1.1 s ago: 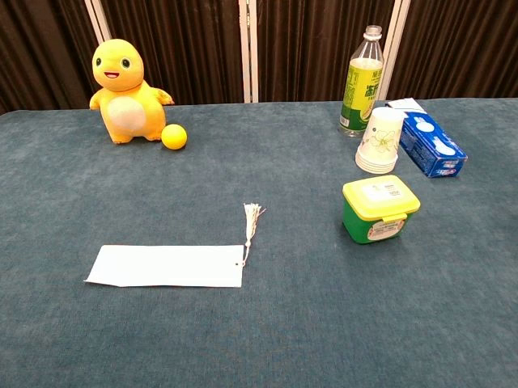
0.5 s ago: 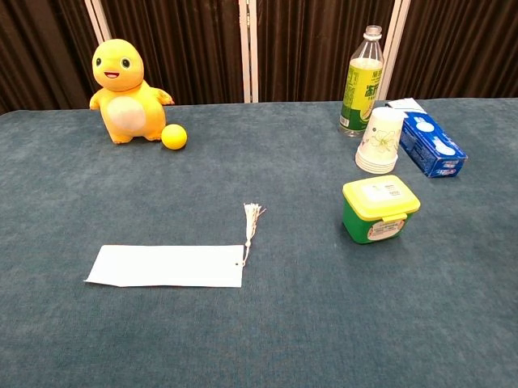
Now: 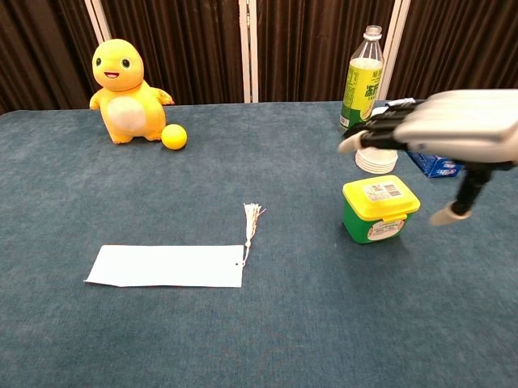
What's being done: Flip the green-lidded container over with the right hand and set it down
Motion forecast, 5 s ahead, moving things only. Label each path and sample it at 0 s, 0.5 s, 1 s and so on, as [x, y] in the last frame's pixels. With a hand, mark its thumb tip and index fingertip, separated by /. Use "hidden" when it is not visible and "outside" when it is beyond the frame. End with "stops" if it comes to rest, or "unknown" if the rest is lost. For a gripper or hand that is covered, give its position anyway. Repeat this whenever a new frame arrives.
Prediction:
green container with yellow lid: [379, 209] [379, 209] [367, 199] [341, 175] [349, 190] [370, 218] [382, 225] [383, 225] [382, 217] [362, 205] [366, 223]
five-fingered robot hand: [433, 220]/[341, 149] [384, 233]/[299, 184] [369, 217]/[327, 198] [337, 188]/[301, 146] [347, 203]/[315, 154] [387, 236]/[336, 168] [425, 255]/[345, 187] [419, 256]/[333, 220] [399, 242]/[346, 229] [363, 230]/[321, 196] [364, 240]/[331, 202]

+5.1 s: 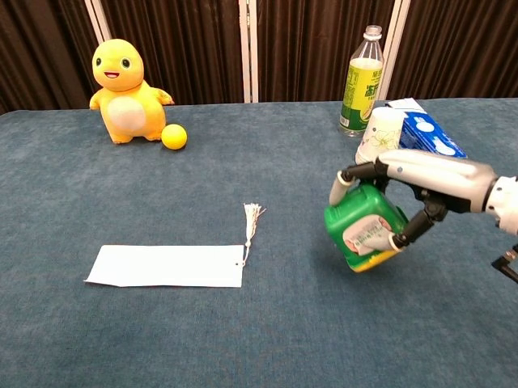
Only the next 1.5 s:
green container with yellow lid: [367, 227] [394, 243] [405, 256] [405, 256]
five-fingered robot hand: [364, 242]/[333, 203] [420, 269]/[353, 175] [490, 240]/[410, 132] outside

